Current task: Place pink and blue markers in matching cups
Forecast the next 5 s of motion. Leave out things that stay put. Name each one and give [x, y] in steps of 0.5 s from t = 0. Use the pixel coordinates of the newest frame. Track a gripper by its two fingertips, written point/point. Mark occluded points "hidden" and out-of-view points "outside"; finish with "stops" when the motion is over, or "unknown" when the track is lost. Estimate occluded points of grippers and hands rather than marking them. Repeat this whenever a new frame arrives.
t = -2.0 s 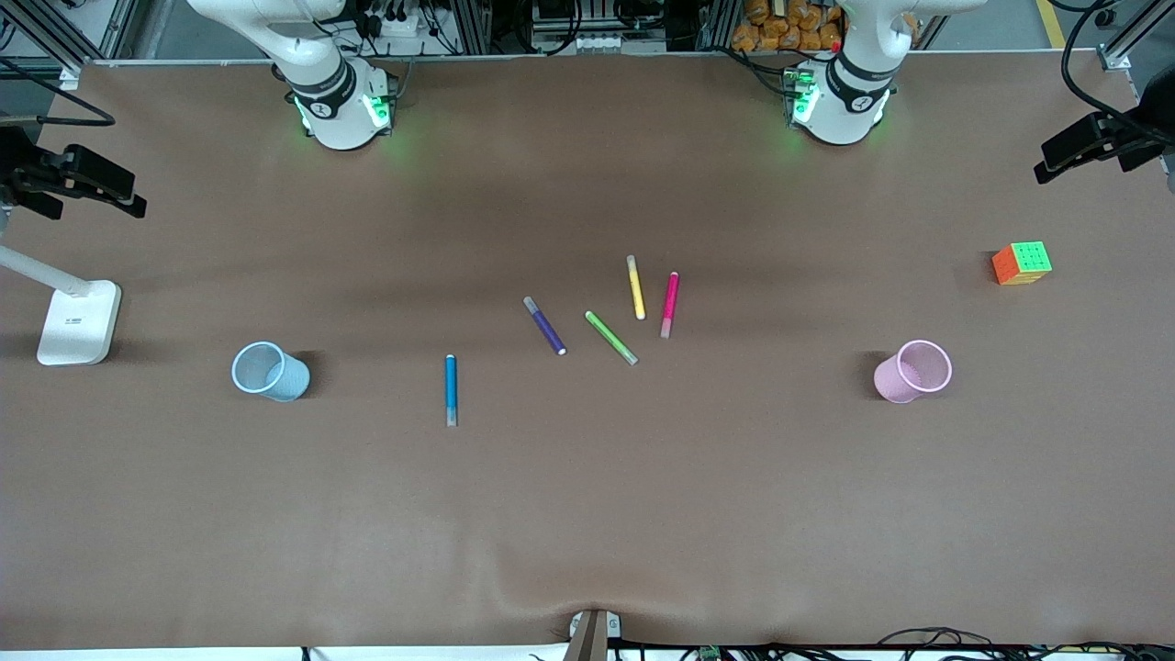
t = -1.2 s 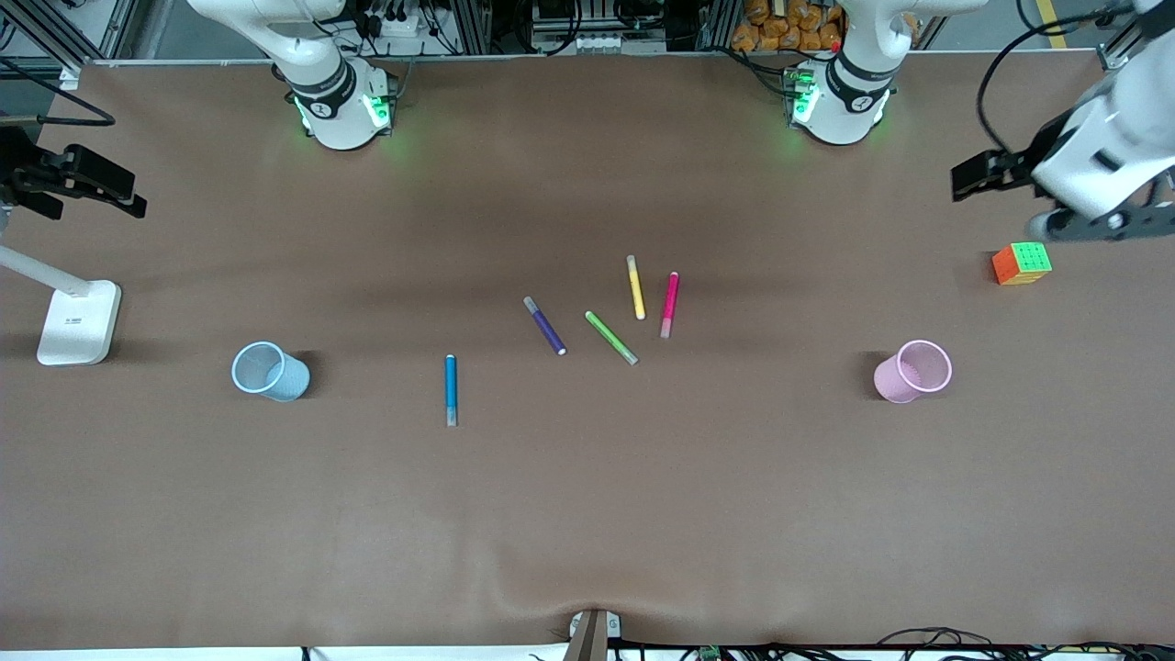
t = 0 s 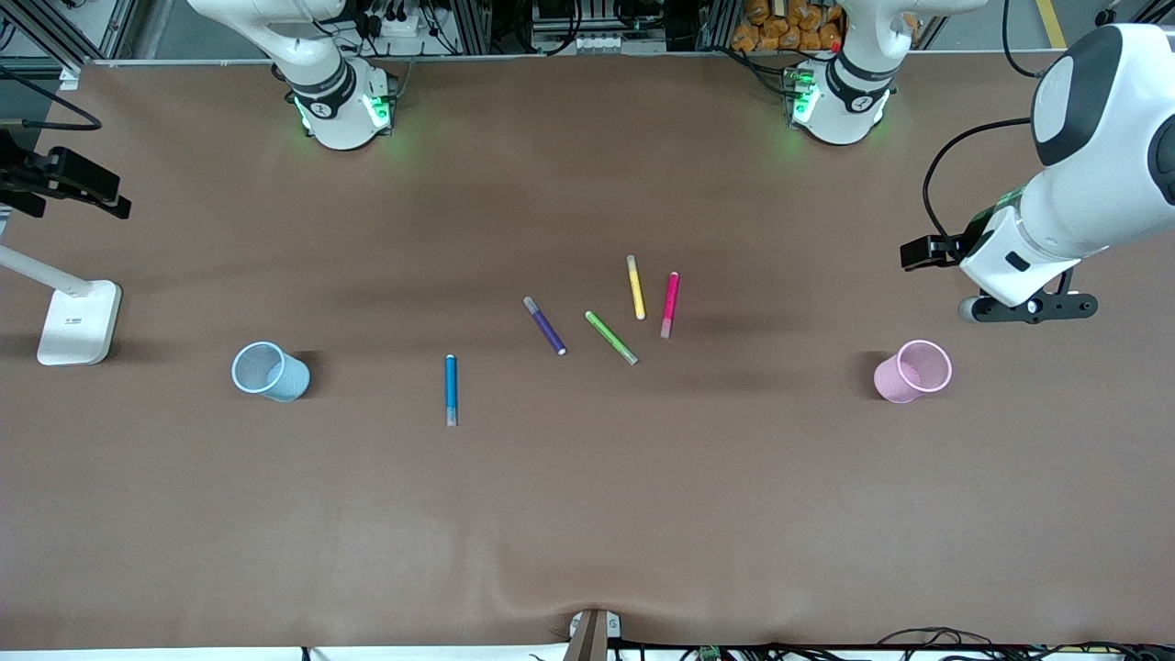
robot's left gripper: [914, 264]/[982, 259] [871, 260]/[937, 262] [794, 265]/[855, 272] [749, 277]/[808, 284] [715, 281]/[770, 287] [690, 287]/[743, 286] [678, 290]/[729, 287] [669, 296]/[718, 292] [671, 298]/[712, 294] [659, 308]/[696, 305] [660, 313]/[693, 314]
robot's right gripper: [47, 210]/[125, 211] [30, 209]/[109, 212] [35, 209]/[113, 212] [36, 209]/[114, 212] [36, 209]/[115, 212] [37, 209]/[115, 212] [37, 209]/[116, 212] [63, 249]/[141, 248] [118, 315]/[186, 315] [207, 349]/[264, 339] [242, 332]/[298, 318]

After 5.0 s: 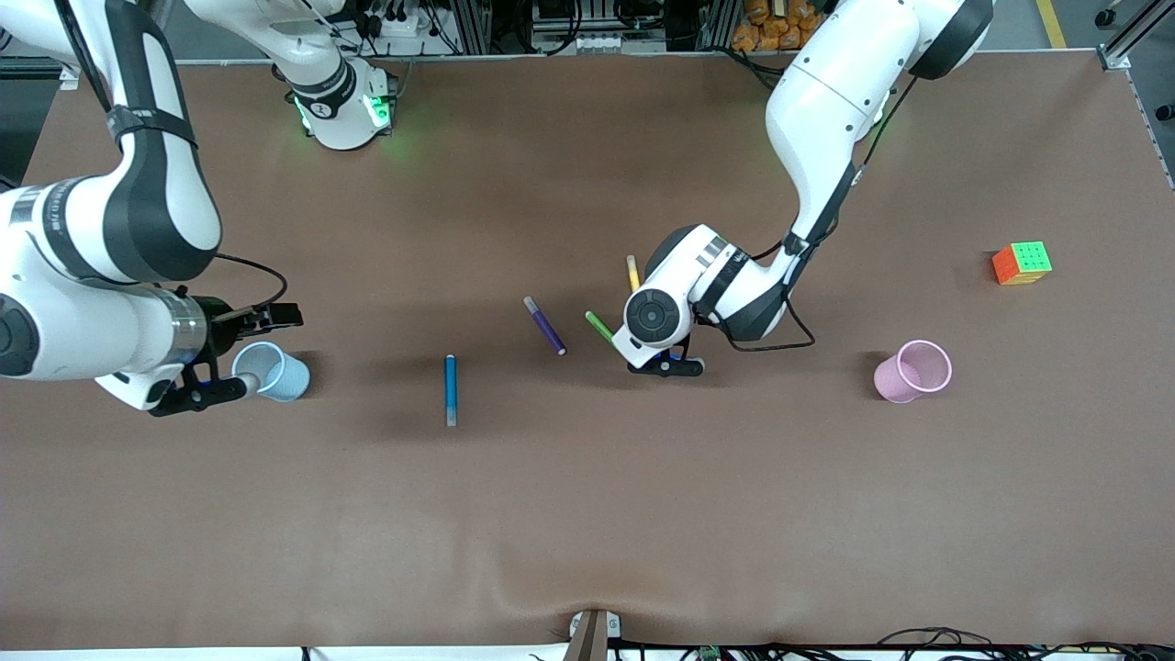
pink marker: hidden hidden hidden hidden hidden hidden [767, 325] [903, 335] [984, 344] [1013, 337] [1013, 330]
robot's left gripper: [660, 313]/[693, 314] [658, 318]/[688, 319] [657, 318]/[687, 320] [658, 319]/[686, 320] [662, 320]/[678, 322] [671, 338]/[680, 339] [766, 347]/[777, 347] [916, 359]/[928, 357] [1003, 364]/[1015, 360] [1045, 356]/[1057, 351] [1015, 339]/[1025, 334]
robot's right gripper: [242, 332]/[298, 318] [305, 393]/[361, 373] [380, 426]/[430, 407] [402, 415]/[451, 400] [415, 407]/[463, 397] [425, 407]/[472, 395] [429, 410]/[476, 397] [428, 415]/[475, 403] [445, 414]/[457, 411] [441, 427]/[450, 424] [418, 452]/[427, 447]

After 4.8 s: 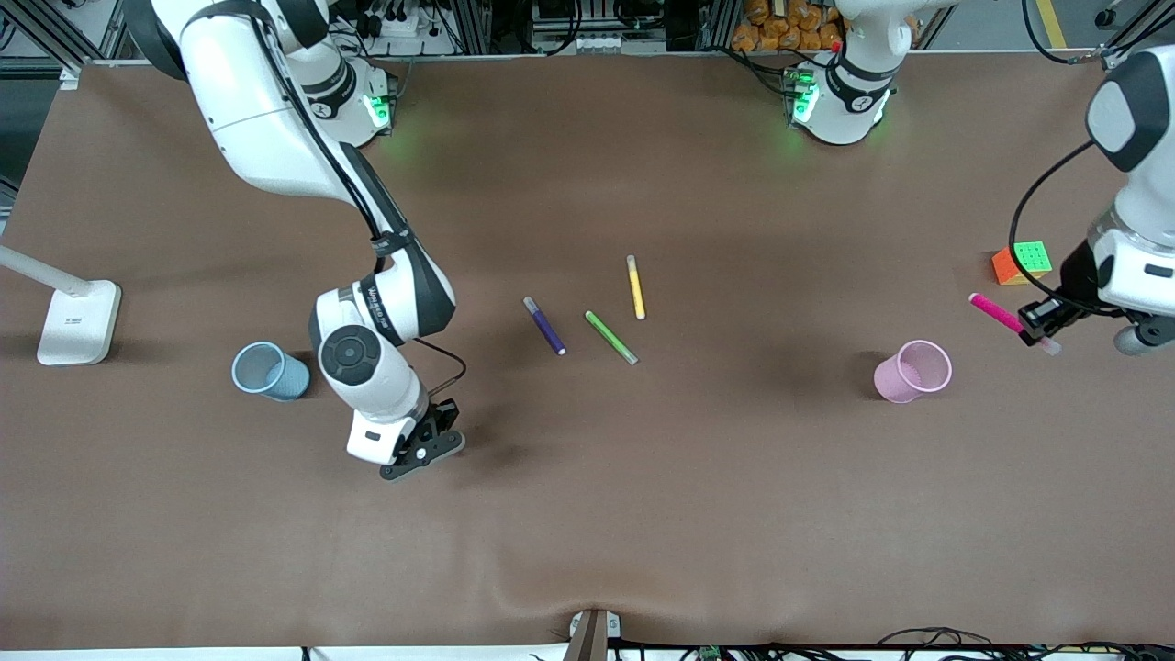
pink marker: [1013, 323] [1012, 340] [1010, 357] [980, 380] [956, 379] [944, 370] [942, 369] [926, 376] stops
blue marker: hidden hidden [325, 419] [266, 409] [249, 390] [254, 367] [255, 364] [257, 368] [266, 374] stops
robot's left gripper: [1035, 337]/[1046, 333] [993, 342]/[1003, 338] [1032, 367]/[1041, 363] [1002, 389]/[1011, 385] [975, 389]/[984, 386] [962, 379]/[970, 376] [960, 378]/[968, 375] [955, 379]/[973, 373] [958, 386]/[1005, 369] [994, 374]/[1050, 356] [990, 349]/[1055, 330]
robot's right gripper: [428, 444]/[436, 440] [392, 453]/[402, 447] [340, 435]/[349, 427] [283, 424]/[289, 414] [272, 400]/[275, 389] [280, 364]/[281, 353] [282, 357]/[282, 347] [278, 361]/[278, 351] [258, 384]/[260, 346] [192, 403]/[206, 345] [153, 387]/[185, 338]

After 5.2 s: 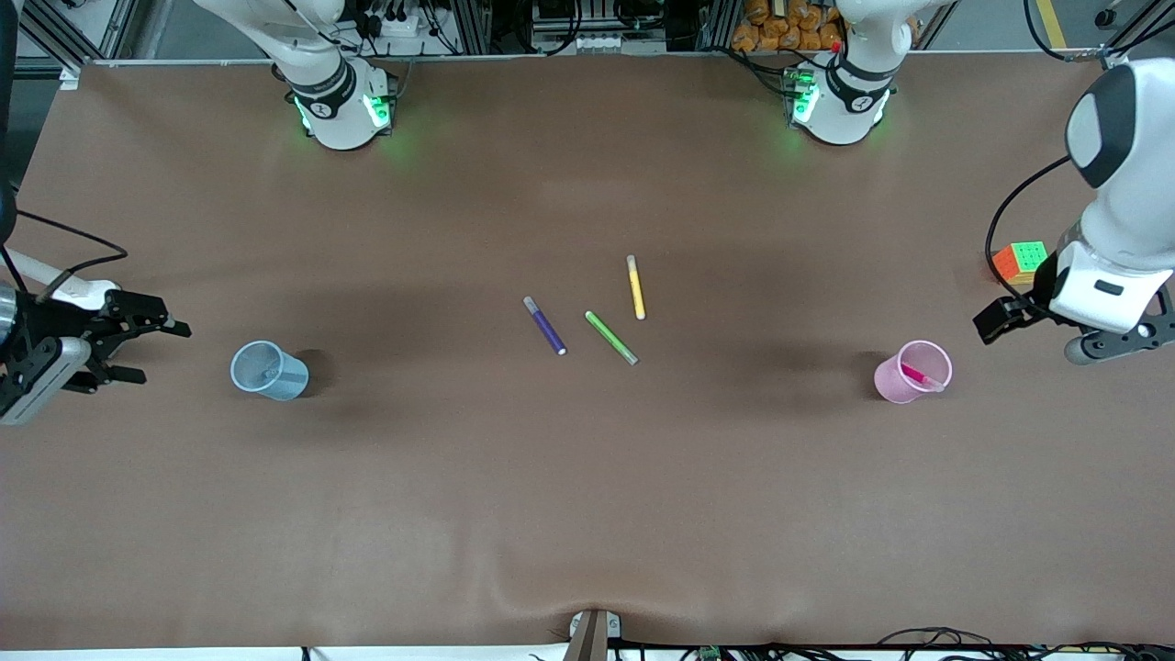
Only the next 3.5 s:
robot's left gripper: [994, 336]/[1060, 316] [978, 296]/[1047, 279] [962, 251]/[1040, 241] [963, 209]/[1041, 201] [969, 190]/[1044, 183] [992, 190]/[1071, 181] [1015, 182]/[1098, 175] [1012, 179]/[1092, 173]
robot's right gripper: [146, 376]/[187, 333] [97, 306]/[162, 287] [65, 248]/[133, 249] [57, 222]/[125, 224] [42, 214]/[115, 215] [27, 235]/[103, 235] [31, 235]/[107, 235] [34, 217]/[109, 218]

